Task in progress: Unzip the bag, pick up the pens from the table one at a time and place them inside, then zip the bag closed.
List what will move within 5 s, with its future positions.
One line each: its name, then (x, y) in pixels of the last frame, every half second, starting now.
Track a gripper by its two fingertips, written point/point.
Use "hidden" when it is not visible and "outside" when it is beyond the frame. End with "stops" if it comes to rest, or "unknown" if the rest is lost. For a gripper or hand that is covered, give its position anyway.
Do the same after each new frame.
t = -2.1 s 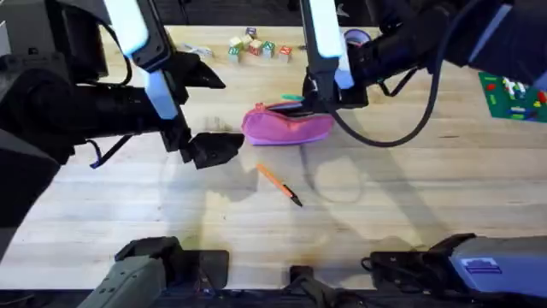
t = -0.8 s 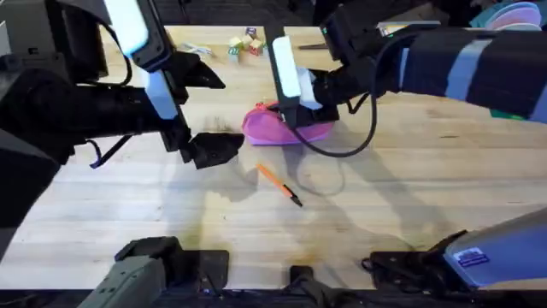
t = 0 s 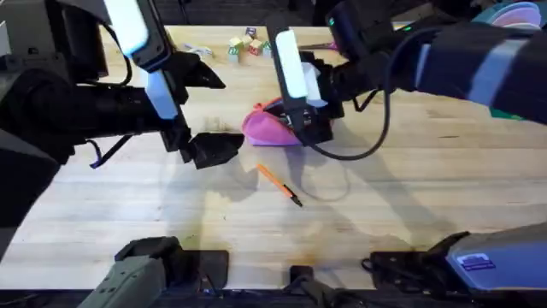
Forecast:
robot's left gripper: (225, 86)/(244, 132) (225, 86)/(244, 132) (225, 86)/(244, 132) (228, 99)/(243, 146) (223, 120)/(228, 169) (217, 127)/(220, 169) stops
robot's right gripper: (291, 132)/(282, 92) (306, 132)/(310, 83) (335, 168)/(349, 111) (336, 198)/(354, 146) (299, 206)/(323, 161) (285, 189)/(316, 157) (272, 197)/(301, 169) (262, 194)/(289, 165) (268, 184)/(273, 178) (276, 178)/(276, 178) (291, 132)/(291, 132)

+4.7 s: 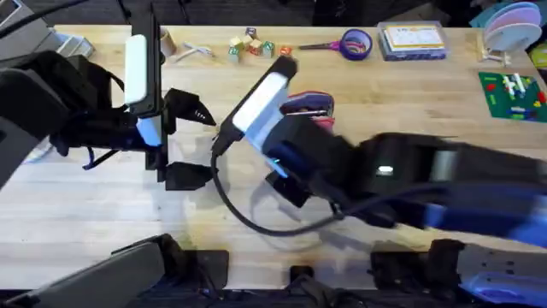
orange pen with black tip: hidden hidden hidden (303, 96) hidden hidden hidden hidden (299, 114) stops
robot's left gripper: (215, 124)/(219, 167) (215, 124)/(219, 167) (215, 124)/(219, 167) (215, 125)/(219, 167) (215, 125)/(220, 168) (215, 125)/(220, 168) (215, 125)/(220, 168) (216, 125)/(220, 167) (218, 109)/(225, 153) (217, 95)/(229, 136) (216, 94)/(229, 135)
robot's right gripper: (278, 168)/(278, 168) (298, 119)/(298, 119) (312, 101)/(312, 100) (305, 106)/(305, 105) (294, 111)/(294, 111) (278, 115)/(278, 115) (279, 133)/(276, 92) (275, 105)/(294, 55) (302, 125)/(332, 86) (302, 124)/(333, 86) (299, 133)/(328, 98)

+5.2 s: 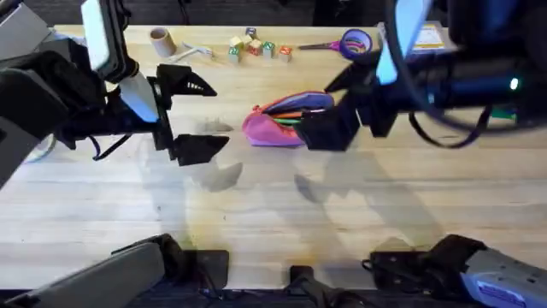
robot's right gripper: (294, 123)/(324, 89) (251, 104)/(284, 72) (242, 104)/(276, 78) (236, 105)/(269, 82) (235, 105)/(265, 84) (237, 115)/(268, 101) (249, 110)/(257, 106) (253, 107)/(253, 107) (250, 101)/(250, 101) (251, 89)/(251, 89) (252, 89)/(252, 89)

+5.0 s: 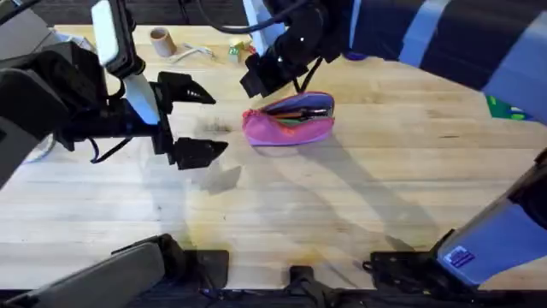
robot's left gripper: (214, 101)/(228, 140) (214, 101)/(228, 140) (196, 99)/(213, 135) (175, 100)/(195, 138) stops
robot's right gripper: (252, 89)/(252, 89) (246, 78)/(277, 44) (249, 82)/(279, 46) (237, 103)/(259, 57) (251, 131)/(254, 84) (237, 131)/(241, 88) (230, 127)/(239, 89) (239, 122)/(252, 88) (244, 110)/(246, 104) (243, 105)/(243, 105) (242, 101)/(242, 101)

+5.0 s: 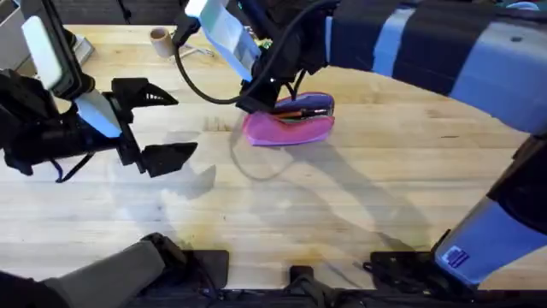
robot's right gripper: (242, 101)/(242, 101) (240, 92)/(241, 92) (242, 110)/(259, 69) (233, 117)/(248, 75) (226, 116)/(252, 86) (232, 128)/(256, 101) (239, 124)/(252, 109) (240, 119)/(249, 108) (240, 115)/(246, 108) (242, 111)/(242, 111) (242, 106)/(242, 106)

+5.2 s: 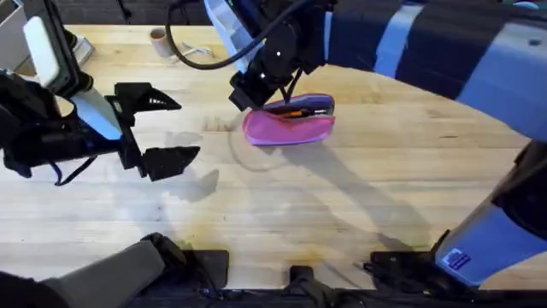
robot's left gripper: (179, 106)/(198, 143) (193, 106)/(209, 145) (229, 109)/(236, 143) (237, 100)/(244, 135) (246, 100)/(252, 132) (252, 109)/(256, 131) (256, 118)/(256, 119) stops
robot's right gripper: (242, 99)/(242, 99) (242, 98)/(242, 98) (242, 98)/(242, 98) (242, 98)/(242, 98) (242, 98)/(242, 98) (241, 97)/(241, 97) (241, 97)/(241, 97) (258, 93)/(258, 93) (279, 91)/(279, 91) (306, 78)/(306, 78) (335, 37)/(336, 36)

